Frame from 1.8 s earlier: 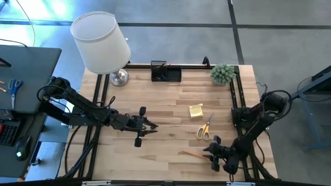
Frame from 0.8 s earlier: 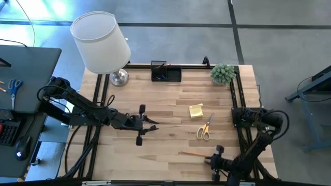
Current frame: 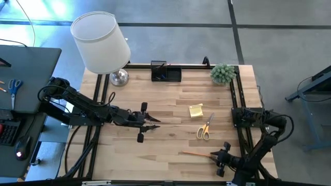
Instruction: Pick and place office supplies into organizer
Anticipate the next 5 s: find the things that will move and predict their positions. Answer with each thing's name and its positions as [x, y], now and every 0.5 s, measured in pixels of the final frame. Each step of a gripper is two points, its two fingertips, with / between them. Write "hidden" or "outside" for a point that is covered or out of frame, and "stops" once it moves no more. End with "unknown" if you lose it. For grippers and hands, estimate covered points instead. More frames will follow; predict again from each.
orange pencil: [197, 154] [199, 151] [196, 145] [193, 138] [191, 132] [188, 134] [184, 139] [181, 142] stops
robot's left gripper: [161, 123]/[160, 127] [161, 123]/[160, 127] [161, 123]/[160, 127] [162, 121]/[162, 125] [176, 128]/[175, 131] [185, 132]/[184, 135] [171, 140]/[169, 142] [167, 138]/[165, 141] [168, 137]/[166, 139] [169, 136]/[168, 138] [171, 137]/[171, 137]
robot's right gripper: [210, 158]/[211, 154] [209, 155]/[210, 153] [204, 149]/[204, 148] [200, 142]/[200, 142] [198, 134]/[198, 134] [197, 130]/[197, 130] [191, 141]/[191, 141] [189, 147]/[189, 145] stops

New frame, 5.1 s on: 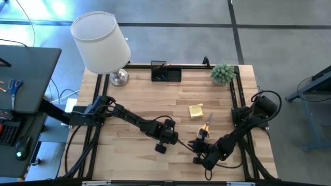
orange pencil: [179, 141] [179, 142] [175, 149] [174, 154] [173, 159] [175, 157] [183, 144] [187, 133] [186, 129] [185, 128] [183, 127]
robot's left gripper: [171, 137]/[171, 137] [172, 138]/[172, 138] [179, 136]/[179, 136] [174, 142]/[174, 143] [170, 145]/[170, 145] [169, 146]/[169, 146] [170, 137]/[170, 137] [176, 134]/[175, 138] [179, 121]/[179, 129] [181, 124]/[181, 127] [180, 123]/[180, 123]
robot's right gripper: [188, 145]/[188, 143] [190, 145]/[190, 143] [197, 144]/[198, 139] [185, 162]/[186, 155] [181, 165]/[182, 159] [181, 161]/[181, 160] [192, 147]/[192, 146] [195, 132]/[195, 132] [192, 132]/[192, 132] stops

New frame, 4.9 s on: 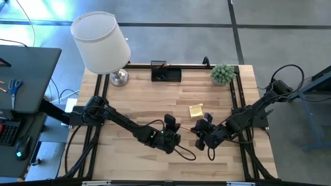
robot's left gripper: [180, 123]/[180, 123] [177, 121]/[177, 121] [183, 132]/[183, 132] [185, 131]/[185, 131] [186, 129]/[186, 129] [185, 133]/[185, 133] stops
robot's right gripper: [191, 131]/[191, 131] [194, 130]/[195, 126] [204, 134]/[205, 128] [201, 125]/[203, 120] [189, 129]/[191, 123] [183, 128]/[184, 122] [182, 128]/[183, 123] [182, 126]/[182, 125] [182, 125]/[182, 125] [181, 128]/[182, 123] [181, 130]/[181, 123]

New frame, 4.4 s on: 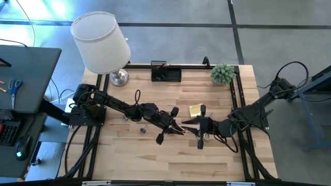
orange pencil: [177, 130] [178, 130] [178, 130] [178, 130] [178, 131] [177, 133] [178, 132] [185, 122] [173, 93] [164, 72] [163, 70]
robot's left gripper: [185, 133]/[185, 133] [184, 134]/[184, 134] [184, 134]/[184, 135] [184, 134]/[184, 134] [184, 134]/[184, 134] [182, 137]/[182, 137] [183, 136]/[182, 138] [179, 124]/[177, 128] [163, 112]/[163, 115] [154, 110]/[154, 110] [154, 108]/[154, 108]
robot's right gripper: [181, 127]/[182, 124] [181, 130]/[181, 123] [182, 128]/[182, 121] [184, 134]/[184, 128] [179, 137]/[180, 131] [181, 135]/[181, 134] [180, 132]/[180, 132] [183, 123]/[183, 122] [173, 94]/[173, 94] [161, 59]/[161, 59] [155, 55]/[156, 54]

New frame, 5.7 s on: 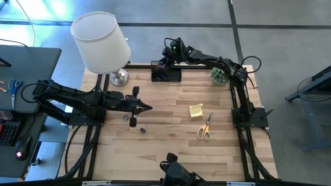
robot's left gripper: [153, 108]/[153, 108] [146, 101]/[146, 102] [133, 96]/[135, 100] [130, 100]/[133, 103] [131, 106]/[133, 109] [127, 112]/[131, 117] [123, 114]/[128, 120] [123, 113]/[128, 118] [123, 114]/[127, 121] [124, 114]/[127, 119] [141, 98]/[142, 101]
robot's right gripper: [158, 64]/[159, 62] [162, 80]/[162, 75] [158, 104]/[157, 102] [169, 124]/[166, 121] [170, 130]/[167, 126] [168, 125]/[165, 121] stops

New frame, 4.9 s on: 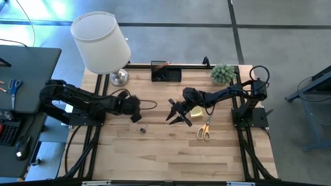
robot's left gripper: [136, 103]/[137, 106] [151, 80]/[152, 83] [157, 72]/[159, 76] [157, 71]/[159, 76] [152, 79]/[156, 87] [142, 111]/[145, 116] [140, 126]/[145, 132] [139, 129]/[145, 134] [139, 128]/[146, 134] [142, 127]/[144, 129] [152, 94]/[154, 98]

